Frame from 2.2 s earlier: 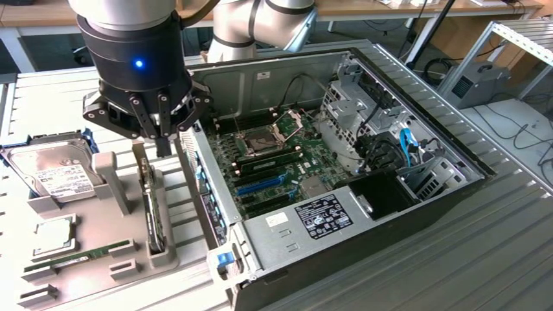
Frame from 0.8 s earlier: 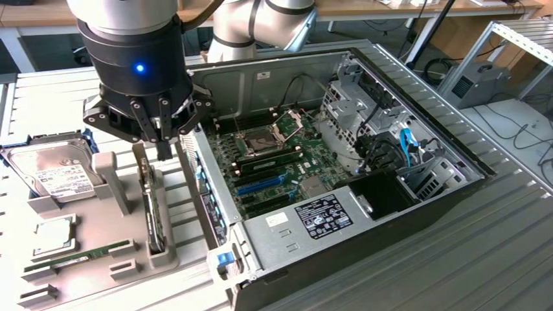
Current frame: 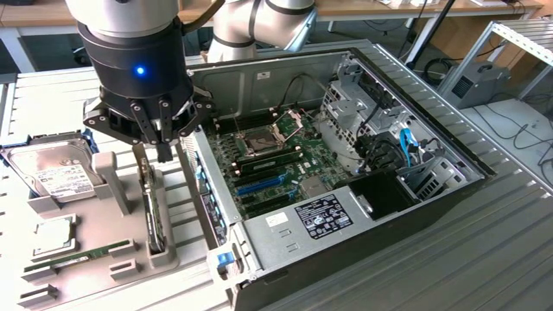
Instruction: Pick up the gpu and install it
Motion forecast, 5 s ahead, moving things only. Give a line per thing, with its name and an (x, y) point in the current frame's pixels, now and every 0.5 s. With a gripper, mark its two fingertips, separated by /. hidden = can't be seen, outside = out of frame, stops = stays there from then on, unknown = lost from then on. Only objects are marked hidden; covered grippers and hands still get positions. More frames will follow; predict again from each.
black two-finger gripper: (162, 162)/(169, 160) (163, 167)/(171, 165) (164, 172)/(172, 171) (166, 178)/(173, 176) (167, 183)/(174, 182) (168, 185)/(175, 184) stops

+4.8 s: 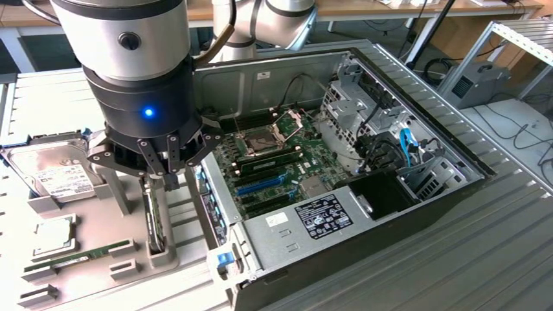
black two-finger gripper: (168, 189)/(175, 188) (166, 190)/(177, 188) (161, 191)/(182, 187) (154, 193)/(188, 186) (151, 193)/(185, 186) (147, 195)/(182, 188) (146, 196)/(180, 189) (145, 197)/(179, 190) stops

